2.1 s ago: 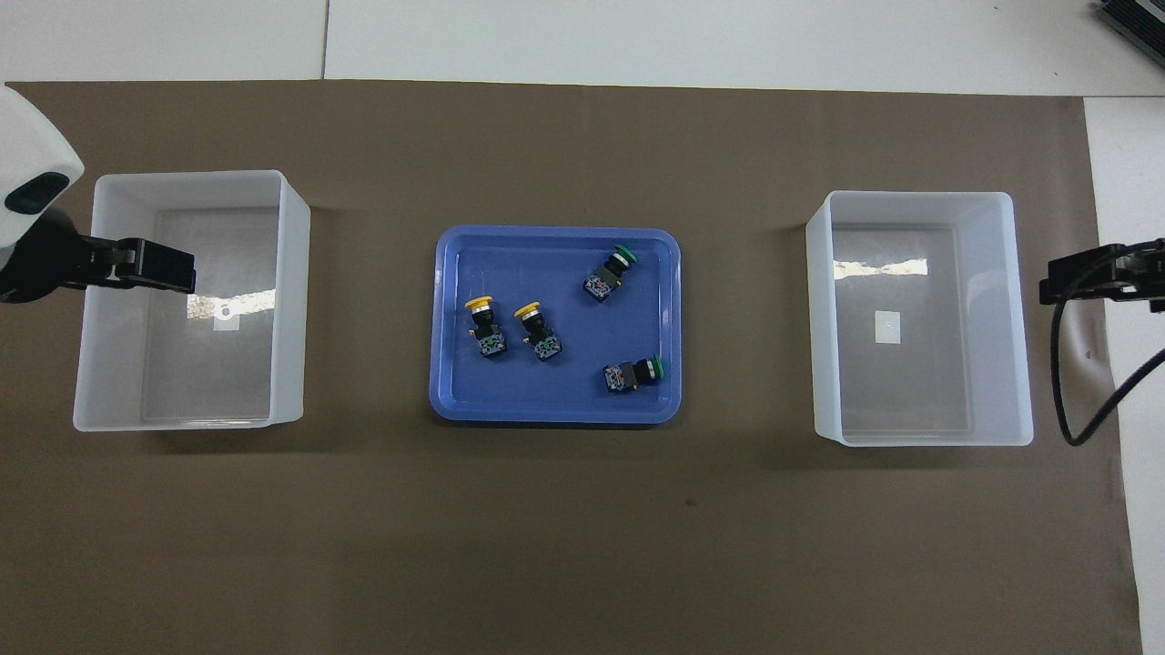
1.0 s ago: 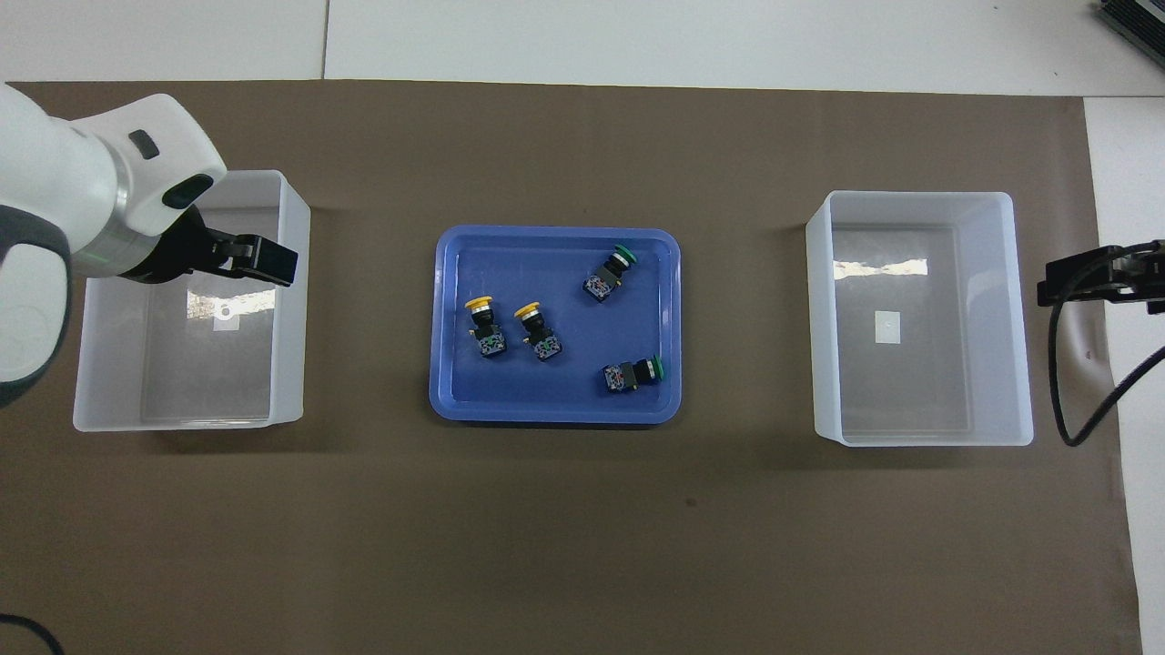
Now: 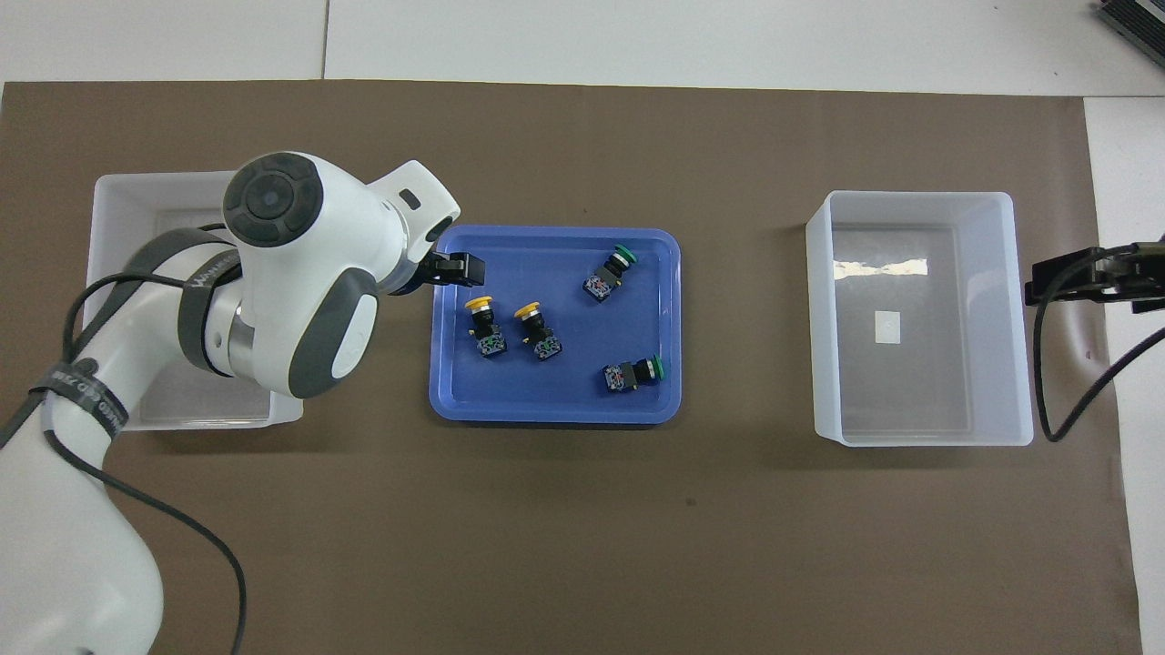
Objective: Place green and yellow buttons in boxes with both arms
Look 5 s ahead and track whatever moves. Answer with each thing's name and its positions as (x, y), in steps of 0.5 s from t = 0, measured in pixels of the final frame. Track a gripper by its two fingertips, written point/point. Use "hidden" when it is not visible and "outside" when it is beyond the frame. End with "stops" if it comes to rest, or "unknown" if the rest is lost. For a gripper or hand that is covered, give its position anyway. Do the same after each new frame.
yellow button: (484, 326) (484, 326) (484, 326) (484, 327) (422, 283) (302, 237) (198, 242) (233, 272) (251, 280) stops
green button: (633, 373) (633, 373) (633, 373) (633, 373) (633, 373) (633, 373) (633, 373) (630, 357) (700, 294) (759, 280) (910, 281)
robot's left gripper: (487, 291)/(422, 288) (502, 313)/(439, 313) (509, 319)/(454, 320) (495, 322)/(467, 324) (448, 276)/(418, 282) (308, 231)/(275, 235) (216, 243)/(183, 242) (251, 269)/(221, 269) (264, 268)/(214, 266) (263, 219)/(207, 215) (426, 227)/(375, 237)
robot's right gripper: (1108, 298)/(1010, 291) (1029, 292)/(936, 285) (874, 273)/(794, 256) (727, 308)/(671, 264) (659, 350)/(625, 293) (639, 385)/(607, 329) (640, 397)/(613, 354) (634, 370)/(616, 344) (714, 301)/(689, 276) (889, 274)/(858, 262) (918, 292)/(889, 288)

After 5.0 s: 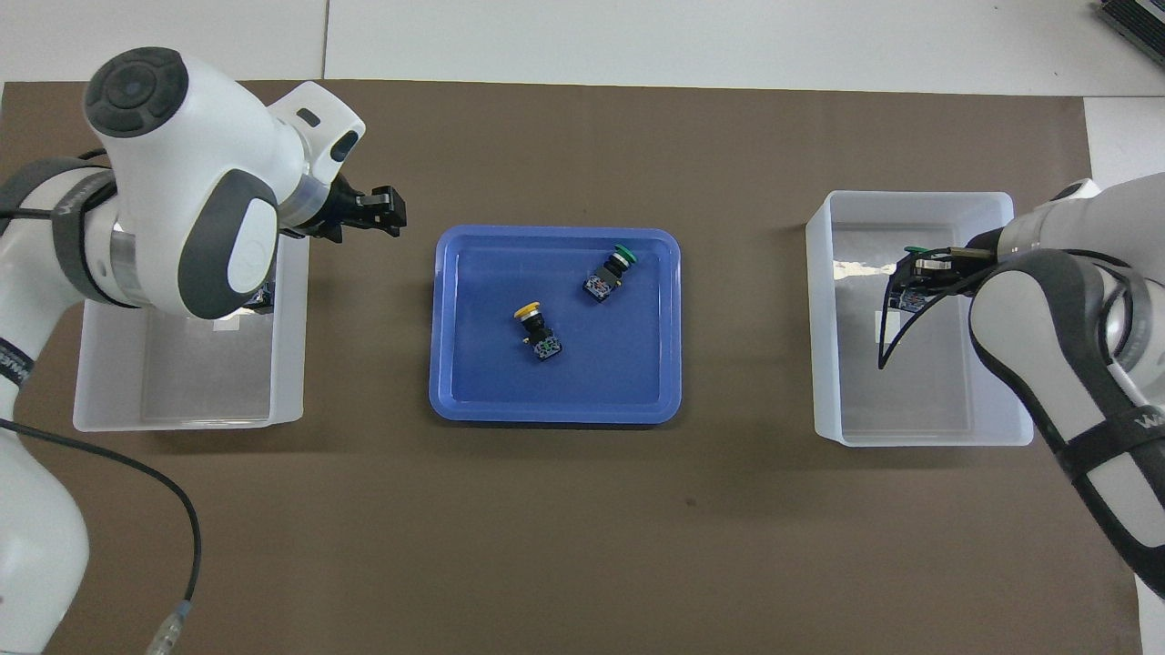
yellow button: (537, 331) (537, 331) (537, 331) (538, 328) (503, 298) (400, 255) (263, 226) (227, 247) (209, 278) stops
green button: (910, 280) (909, 294) (900, 302) hidden hidden (897, 304) (897, 304) hidden hidden hidden (897, 304)
green button: (610, 273) (610, 273) (610, 273) (610, 273) (610, 273) (610, 273) (610, 273) (642, 263) (680, 252) (738, 249) (880, 275)
robot's left gripper: (422, 226)/(370, 236) (537, 274)/(494, 295) (551, 301)/(513, 324) (559, 319)/(532, 336) (531, 300)/(507, 316) (411, 231)/(383, 245) (252, 218)/(220, 227) (174, 251)/(144, 256) (215, 279)/(184, 283) (241, 248)/(183, 245) (245, 264)/(179, 259)
robot's right gripper: (919, 292)/(890, 287) (925, 305)/(896, 302) (946, 296)/(886, 292) (911, 262)/(846, 247) (785, 273)/(726, 237) (661, 287)/(611, 243) (628, 301)/(581, 261) (618, 297)/(595, 279) (690, 272)/(663, 257) (885, 282)/(854, 276) (923, 345)/(895, 343)

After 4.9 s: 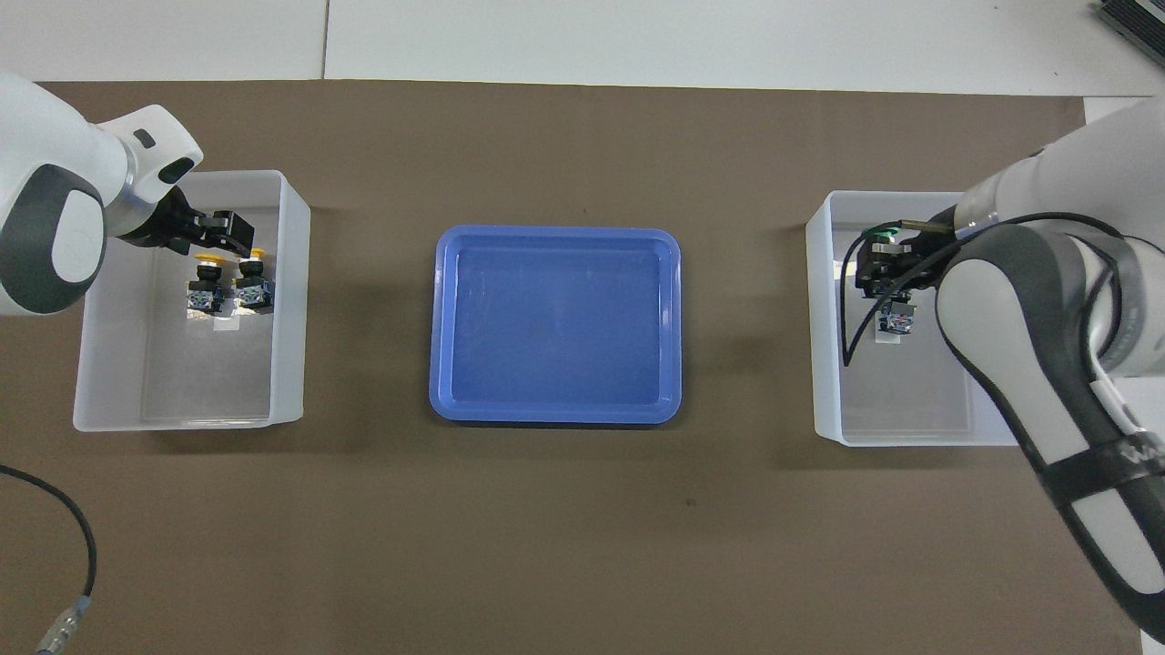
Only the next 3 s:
green button: (879, 262) (881, 335) (873, 338) stops
robot's left gripper: (252, 261)/(188, 256) (270, 268)/(199, 260) (265, 271)/(171, 264) (240, 267)/(146, 261) (217, 269)/(123, 261) (214, 256)/(121, 250) (209, 246)/(115, 243)
robot's right gripper: (933, 337)/(904, 335) (895, 357)/(868, 354) (910, 336)/(855, 327) (980, 286)/(906, 281) (1097, 280)/(1002, 278) (1128, 290)/(1027, 288) (1124, 290)/(1023, 287)

